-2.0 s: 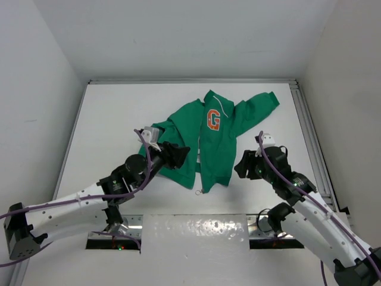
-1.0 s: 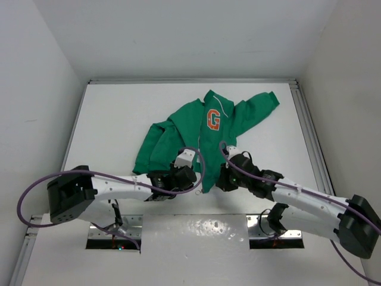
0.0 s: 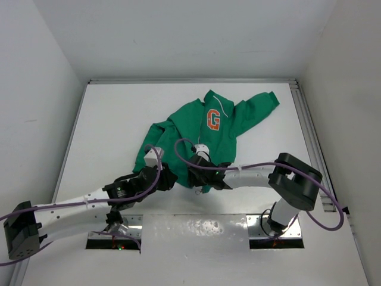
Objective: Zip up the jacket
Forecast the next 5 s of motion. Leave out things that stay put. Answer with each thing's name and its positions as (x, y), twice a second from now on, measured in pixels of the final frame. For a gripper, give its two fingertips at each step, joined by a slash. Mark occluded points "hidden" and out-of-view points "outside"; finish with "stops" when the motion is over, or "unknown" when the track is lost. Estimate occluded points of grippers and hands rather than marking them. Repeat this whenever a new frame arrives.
robot's left gripper: (171, 175)/(177, 175) (172, 177)/(178, 179) (174, 181)/(181, 182) (179, 180)/(187, 183) (179, 177)/(189, 181) (180, 170)/(191, 175) (187, 172)/(192, 174) (189, 172)/(191, 173) (187, 172)/(188, 173) stops
robot's right gripper: (188, 180)/(195, 179) (189, 177)/(195, 176) (192, 175)/(193, 175) (187, 172)/(188, 171) (185, 167)/(186, 167) (186, 169)/(187, 169) (186, 169)/(186, 169) (186, 168)/(187, 168) (189, 170)/(198, 169) (184, 167)/(188, 167) (186, 166)/(186, 166)

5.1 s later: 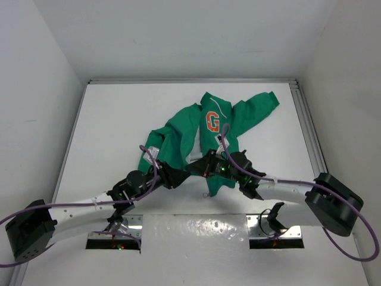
robot's left gripper: (186, 171)/(190, 173) (185, 172)/(189, 173) (186, 174)/(190, 176) (188, 175)/(193, 177) (190, 175)/(191, 175) (185, 168)/(186, 169) (181, 161)/(182, 161) stops
robot's right gripper: (186, 166)/(186, 166) (187, 168)/(187, 168) (188, 171)/(189, 171) (188, 171)/(188, 171) (188, 169)/(188, 169) (189, 168)/(196, 167) (213, 180)/(213, 180) (213, 190)/(217, 188) (214, 191)/(221, 188) (214, 189)/(219, 187) (217, 186)/(221, 185)

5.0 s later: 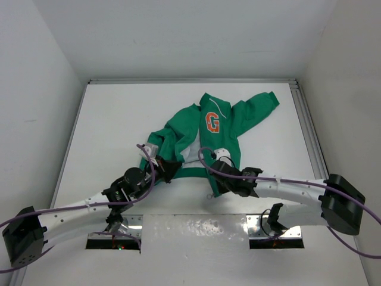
green jacket with orange G: (207, 141) (207, 141) (207, 141) (207, 141) (206, 141) (207, 143) (208, 146) stops
robot's left gripper: (180, 161)/(181, 161) (180, 161)/(181, 161) (180, 161)/(181, 162) (180, 162)/(181, 162) (182, 164)/(183, 164) (187, 159)/(188, 159) (192, 162)/(193, 163) (193, 163)/(194, 164) (194, 164)/(194, 165) (195, 162)/(196, 162) (196, 162)/(197, 162)
robot's right gripper: (217, 186)/(220, 185) (217, 189)/(224, 187) (215, 193)/(222, 191) (215, 190)/(216, 190) (208, 184)/(208, 184) (206, 167)/(207, 167) (206, 163)/(206, 163) (205, 165)/(205, 164) (205, 164)/(205, 164) stops

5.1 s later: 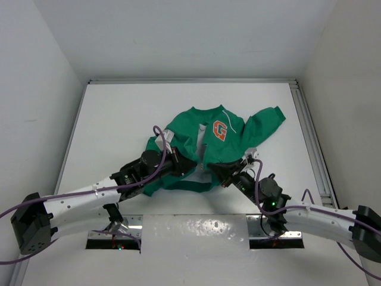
robot's left gripper: (196, 162)/(197, 162) (196, 163)/(197, 163) (198, 165)/(199, 166) (198, 165)/(199, 166) (197, 165)/(198, 165) (197, 164)/(198, 164) (196, 164)/(197, 164) (196, 166)/(197, 166) (195, 170)/(196, 170) stops
robot's right gripper: (208, 164)/(208, 163) (208, 164)/(209, 164) (208, 164)/(209, 164) (208, 163)/(208, 163) (207, 163)/(207, 163) (206, 163)/(206, 163) (205, 162)/(205, 162) (201, 160)/(202, 160) (198, 162)/(198, 162) (197, 162)/(197, 162) (198, 158)/(199, 158)

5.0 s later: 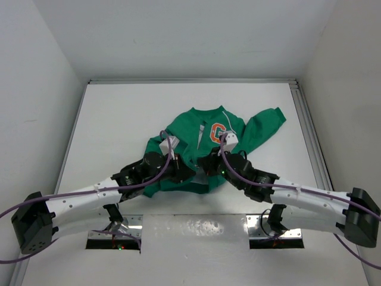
robot's left gripper: (195, 172)/(196, 173) (195, 174)/(196, 174) (198, 177)/(199, 178) (199, 183)/(199, 184) (198, 186)/(199, 186) stops
robot's right gripper: (198, 158)/(199, 158) (198, 160)/(198, 159) (203, 163)/(203, 163) (200, 166)/(214, 164) (208, 186)/(209, 186) (200, 194)/(205, 192) (199, 192)/(203, 191) (202, 192)/(202, 192) (199, 190)/(200, 190) (198, 185)/(198, 185) (198, 182)/(198, 182)

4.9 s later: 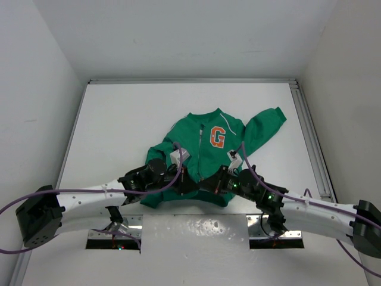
green jacket with orange G: (208, 155) (208, 155) (208, 155) (208, 155) (208, 155) (210, 152) (215, 145) (218, 141) stops
robot's left gripper: (199, 188)/(200, 188) (198, 187)/(199, 188) (199, 181)/(200, 182) (190, 192)/(199, 200) (165, 174)/(176, 173) (172, 161)/(174, 161) (177, 132)/(188, 130) (177, 177)/(183, 173) (191, 177)/(194, 171) (203, 177)/(206, 171) (204, 180)/(207, 174)
robot's right gripper: (198, 182)/(198, 182) (195, 178)/(196, 178) (194, 168)/(195, 169) (206, 167)/(206, 167) (210, 175)/(211, 175) (206, 182)/(207, 182) (193, 174)/(194, 175) (195, 171)/(196, 171) (204, 175)/(204, 175) (204, 181)/(204, 182) (205, 181)/(205, 181)

